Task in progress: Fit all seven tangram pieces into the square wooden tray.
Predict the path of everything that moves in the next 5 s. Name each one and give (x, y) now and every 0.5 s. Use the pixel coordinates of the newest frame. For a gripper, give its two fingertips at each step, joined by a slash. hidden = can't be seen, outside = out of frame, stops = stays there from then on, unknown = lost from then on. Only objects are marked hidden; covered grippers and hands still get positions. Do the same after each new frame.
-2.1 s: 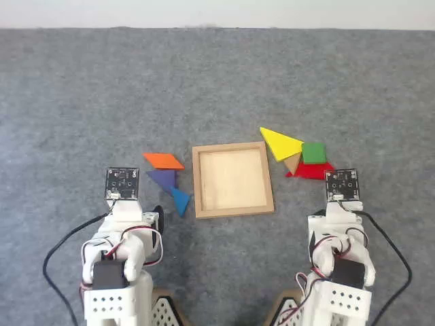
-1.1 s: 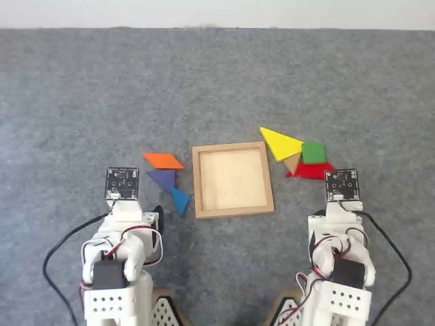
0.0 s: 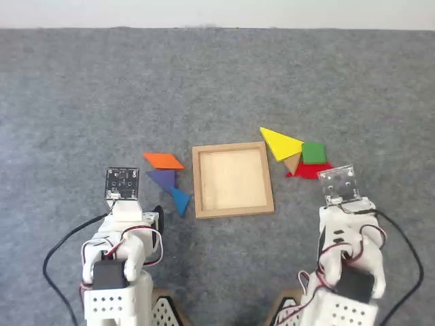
large red triangle: (313, 169) (313, 169) (313, 169) hidden hidden (333, 156) (336, 154) stops
green square: (313, 153) (313, 153) hidden hidden hidden hidden (319, 123) stops
right gripper: (333, 219)/(338, 217) (333, 178)/(338, 176) (309, 168)/(312, 163) (305, 167)/(307, 162) (312, 147)/(314, 142) (322, 137)/(324, 132) (340, 132)/(343, 127) (358, 128)/(361, 123) (360, 130)/(364, 125) (349, 134)/(355, 129) (335, 162)/(354, 144)

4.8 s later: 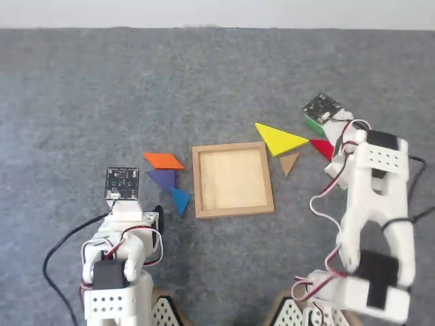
large red triangle: (336, 154) (336, 154) (335, 151) hidden hidden (355, 159) (351, 157) (345, 155) (319, 159) (265, 172) (226, 185)
right gripper: (336, 163)/(354, 147) (332, 161)/(354, 140) (329, 158)/(354, 139) (332, 157)/(359, 140) (339, 158)/(367, 145) (345, 159)/(374, 154) (340, 158)/(370, 153) (334, 156)/(364, 150) (309, 161)/(338, 152) (256, 175)/(283, 163) (217, 188)/(244, 175)

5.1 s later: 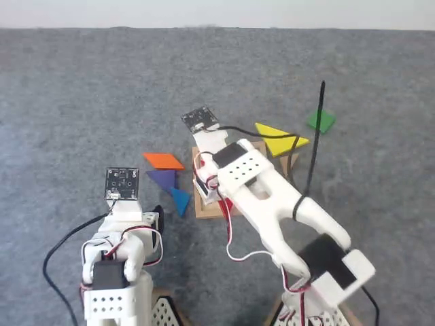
large red triangle: (223, 187) (216, 182) (214, 180) stops
large yellow triangle: (280, 140) (280, 140) (280, 140) (280, 140) (280, 140) (280, 140) (280, 140) (280, 140) (278, 138) (275, 133) (273, 131)
right gripper: (213, 191)/(241, 178) (205, 183)/(235, 178) (203, 181)/(233, 176) (210, 180)/(236, 174) (232, 174)/(241, 171) (230, 173)/(236, 170) (271, 147)/(283, 143) (276, 149)/(293, 134) (272, 153)/(290, 130) (269, 150)/(286, 125) (265, 148)/(282, 123)

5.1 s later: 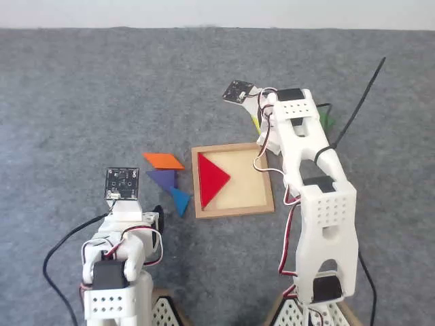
square wooden tray: (232, 180) (229, 180) (227, 182) (223, 185) (219, 187) stops
large red triangle: (211, 179) (207, 182) (205, 185) (202, 189) (199, 194) stops
large yellow triangle: (273, 131) (269, 128) (265, 128) (258, 127) (250, 127) (256, 129) (262, 135) (266, 142) (266, 141) (266, 140) (273, 140)
small blue triangle: (180, 200) (180, 200) (179, 202) (177, 205) (175, 209) stops
right gripper: (264, 148)/(281, 123) (259, 145)/(277, 120) (255, 143)/(274, 119) (247, 139)/(268, 118) (239, 135)/(262, 117) (243, 137)/(266, 122) (249, 135)/(271, 123) (252, 138)/(274, 125) (251, 149)/(273, 132) (252, 148)/(272, 132) (265, 142)/(277, 134)

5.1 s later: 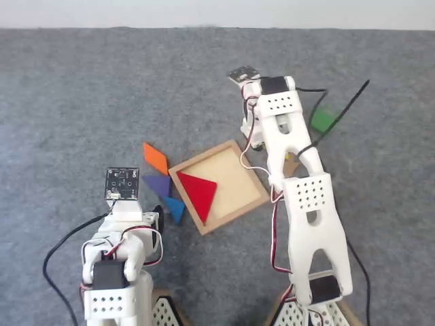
large yellow triangle: (275, 140) (262, 132) (238, 147) (223, 163) (208, 162) (215, 170) stops
right gripper: (268, 141)/(279, 134) (258, 132)/(266, 130) (234, 145)/(242, 147) (220, 160)/(228, 162) (202, 157)/(214, 160) (209, 157)/(224, 160) (215, 157)/(223, 156) (212, 159)/(218, 157) (217, 156)/(222, 154) (222, 163)/(227, 161) (224, 193)/(227, 189)

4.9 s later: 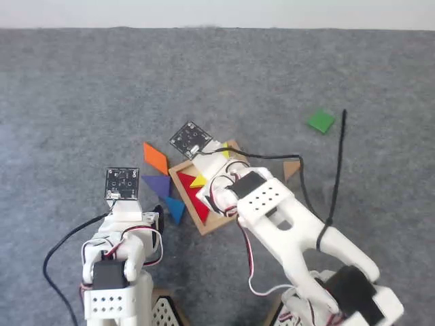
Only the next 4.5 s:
large yellow triangle: (215, 171) (215, 171) (215, 166) (217, 162) (217, 162) (217, 162) (217, 162) (217, 162) (213, 166) (207, 169)
right gripper: (224, 193)/(228, 189) (222, 194)/(225, 190) (214, 184)/(218, 180) (215, 174)/(219, 170) (261, 146)/(266, 144) (252, 147)/(258, 145) (239, 150)/(243, 148) (258, 141)/(264, 139) (244, 147)/(249, 145) (237, 149)/(242, 147)

